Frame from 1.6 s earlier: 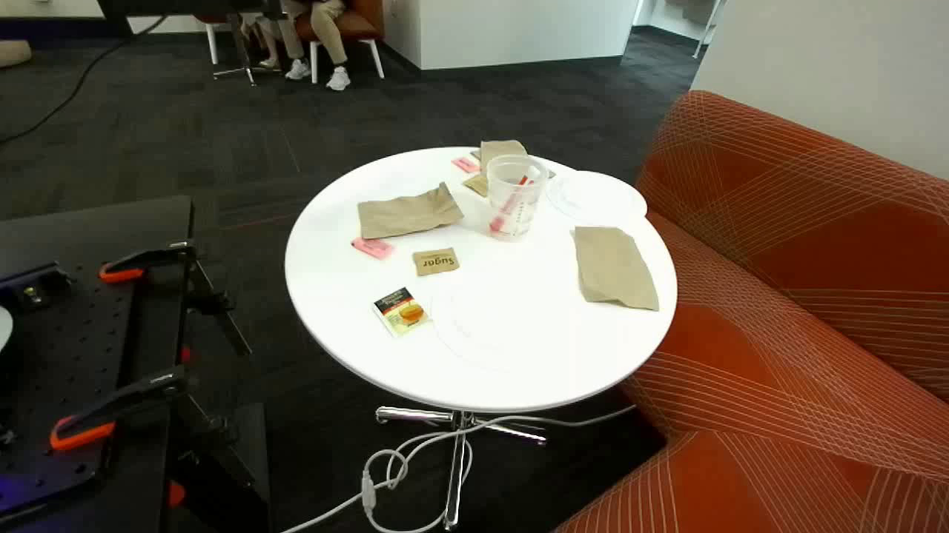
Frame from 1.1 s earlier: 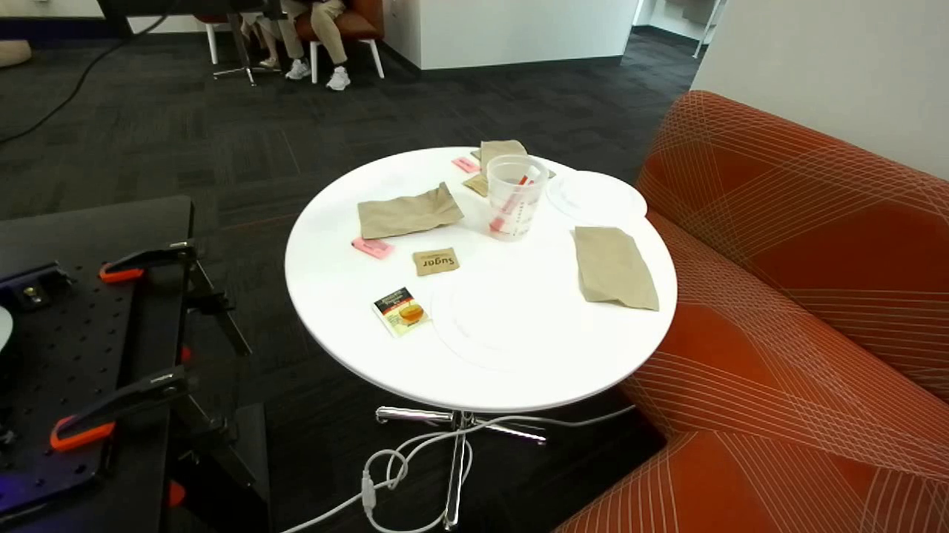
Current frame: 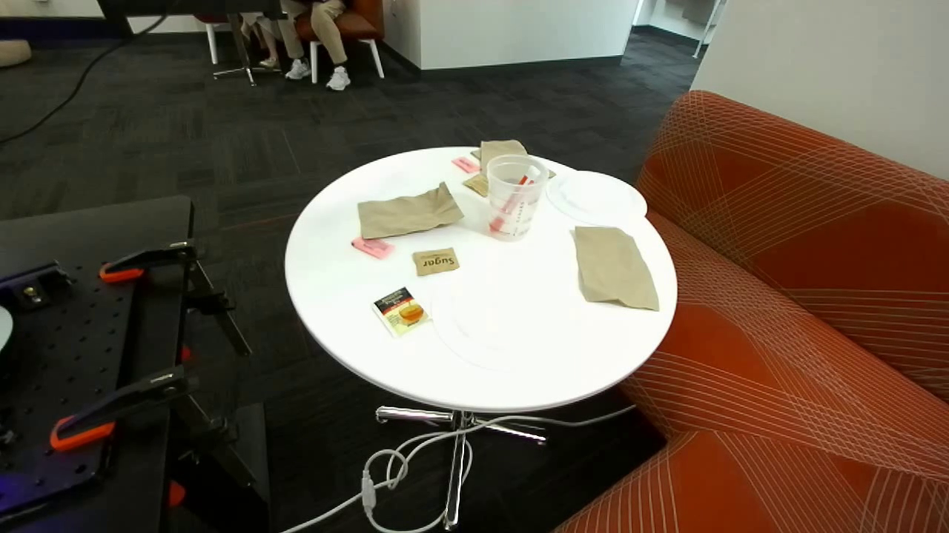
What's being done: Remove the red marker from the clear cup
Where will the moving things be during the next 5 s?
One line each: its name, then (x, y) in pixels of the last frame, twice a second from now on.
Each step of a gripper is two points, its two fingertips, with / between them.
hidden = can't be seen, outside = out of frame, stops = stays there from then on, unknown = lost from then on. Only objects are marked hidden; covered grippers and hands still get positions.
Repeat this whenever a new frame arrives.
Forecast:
gripper: outside (483, 14)/(446, 2) (526, 57)/(484, 42) (538, 99)/(498, 79) (540, 98)/(499, 79) (532, 111)/(493, 90) (526, 132)/(488, 110) (524, 142)/(491, 121) (515, 152)/(491, 135) (515, 163)/(495, 147) (520, 175)/(501, 159)

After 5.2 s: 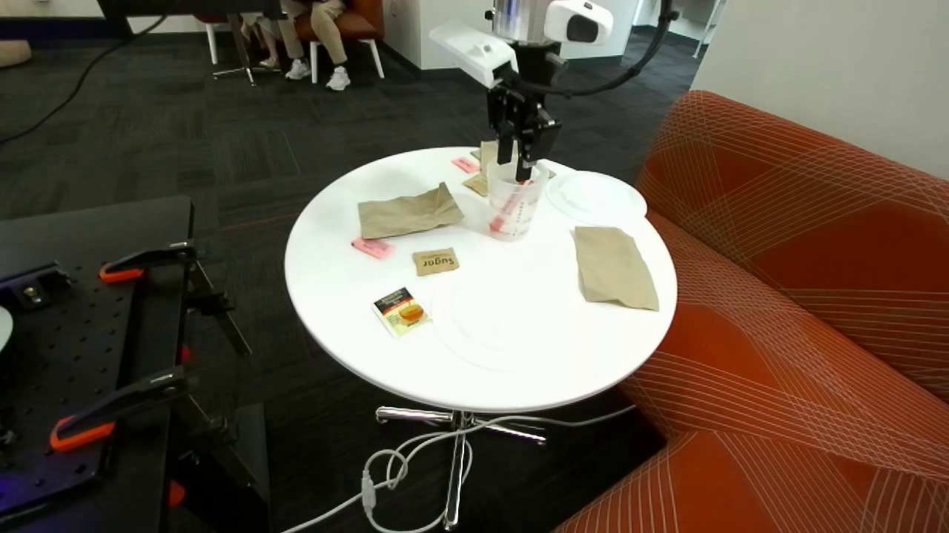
red marker: (512, 201) (512, 201) (512, 201) (512, 201) (511, 201) (512, 197) (516, 185) (517, 157) (506, 118) (467, 88) (420, 104)
gripper: (523, 179)/(504, 163) (527, 183)/(509, 167) (529, 189)/(511, 173) (533, 193)/(516, 177) (529, 193)/(522, 186) (531, 189)/(524, 183) (537, 176)/(531, 170) (535, 145)/(528, 139) (533, 87)/(524, 84) (479, 58)/(469, 55) (434, 82)/(423, 77)

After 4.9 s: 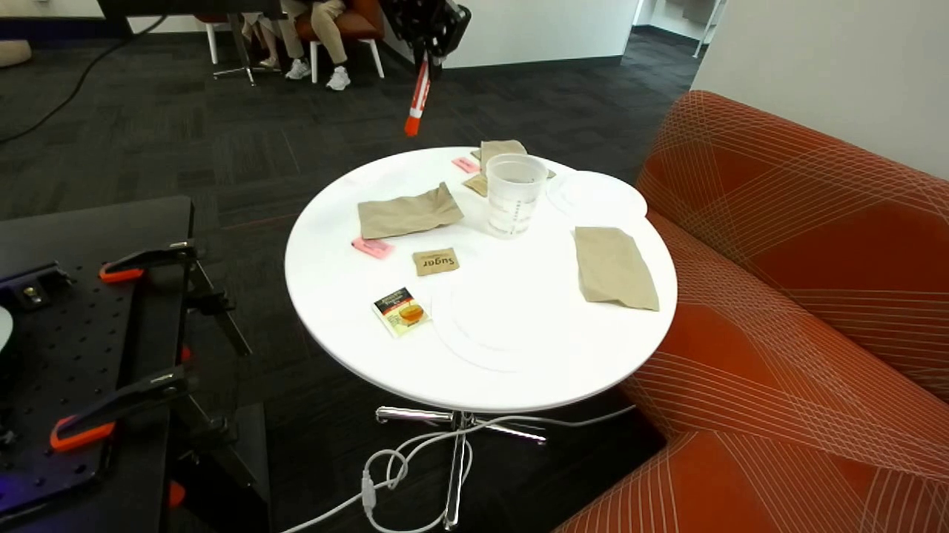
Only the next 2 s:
red marker: (420, 98) (421, 141) (431, 177) (445, 193) (446, 197)
gripper: (437, 76)/(426, 72) (431, 131)/(421, 125) (448, 167)/(440, 161) (467, 166)/(444, 150) (486, 137)/(448, 115)

